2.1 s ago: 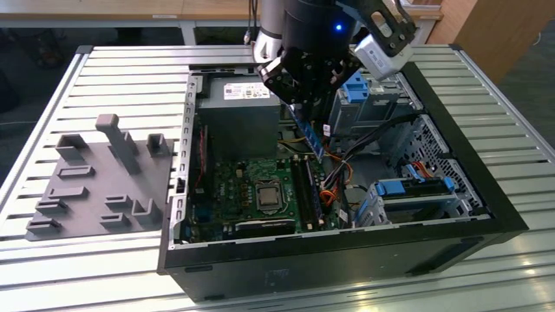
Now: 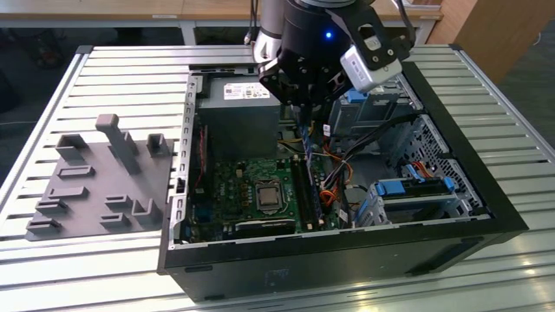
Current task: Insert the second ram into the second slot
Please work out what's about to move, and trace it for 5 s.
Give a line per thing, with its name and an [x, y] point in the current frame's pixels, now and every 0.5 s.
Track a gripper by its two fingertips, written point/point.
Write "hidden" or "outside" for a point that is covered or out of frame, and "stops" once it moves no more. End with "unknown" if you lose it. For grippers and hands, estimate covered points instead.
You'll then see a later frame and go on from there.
blue RAM stick: [304, 131] [304, 131] [304, 133] [304, 136] [304, 137] [304, 138] [304, 140] [302, 146] [298, 164] stops
gripper: [306, 121]/[304, 121] [306, 122]/[304, 122] [305, 122]/[304, 123] [305, 125]/[303, 125] [305, 126]/[303, 126] [305, 127]/[303, 127] [304, 127]/[303, 128] [302, 141]/[300, 141] [299, 151]/[297, 151] stops

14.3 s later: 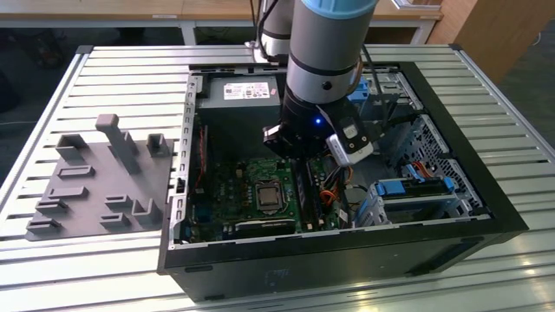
gripper: [301, 168]/[299, 168] [301, 169]/[299, 170] [301, 170]/[300, 171] [301, 172]/[300, 172] [301, 173]/[300, 173] [302, 174]/[301, 174] [303, 177]/[302, 177] stops

